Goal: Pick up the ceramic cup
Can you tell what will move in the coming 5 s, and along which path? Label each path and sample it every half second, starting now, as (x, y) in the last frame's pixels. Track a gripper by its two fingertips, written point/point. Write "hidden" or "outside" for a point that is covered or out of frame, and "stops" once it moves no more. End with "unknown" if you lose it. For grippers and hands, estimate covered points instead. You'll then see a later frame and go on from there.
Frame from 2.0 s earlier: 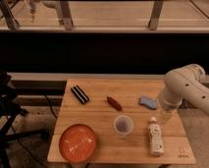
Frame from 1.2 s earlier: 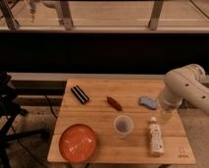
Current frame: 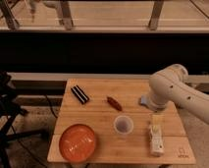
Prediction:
robot's right gripper: (153, 127)/(145, 97) (151, 129)/(141, 99) (141, 131)/(130, 100) (135, 135)/(124, 105) (133, 137)/(122, 108) (132, 139)/(122, 111) (131, 139)/(121, 112) (130, 138)/(121, 114) (131, 136)/(123, 112) (130, 135)/(121, 112) (128, 135)/(118, 111)

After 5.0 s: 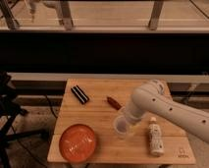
translucent plastic cup: (123, 126) (123, 126) (123, 126) (123, 126) (123, 126) (124, 126) (127, 126) stops
robot's right gripper: (128, 135)/(118, 111) (123, 133)/(112, 109) (120, 129)/(107, 106) (120, 122)/(105, 101) (122, 122)/(107, 102) (126, 122)/(110, 104) (128, 126)/(109, 104) (128, 125)/(110, 103) (129, 126)/(109, 104) stops

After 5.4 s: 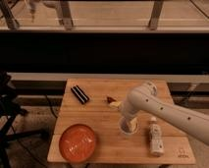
translucent plastic cup: (129, 126) (129, 127) (130, 128) (131, 129) (131, 130) (133, 130) (134, 131) (135, 131) (135, 131) (135, 130) (134, 126)
robot's right gripper: (129, 128)/(109, 106) (130, 129)/(110, 107) (131, 129)/(111, 107) (131, 130)/(111, 108) (132, 131)/(112, 109) (133, 132)/(113, 110) (134, 133)/(114, 111) (133, 133)/(116, 112) (131, 131)/(119, 117) (127, 124)/(124, 120) (127, 118)/(126, 117)

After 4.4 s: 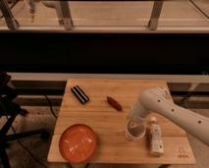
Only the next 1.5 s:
translucent plastic cup: (136, 130) (134, 126) (133, 123) (133, 120)
robot's right gripper: (128, 126)/(123, 120) (127, 119)/(126, 117) (126, 116)/(125, 114) (127, 114)/(125, 112)

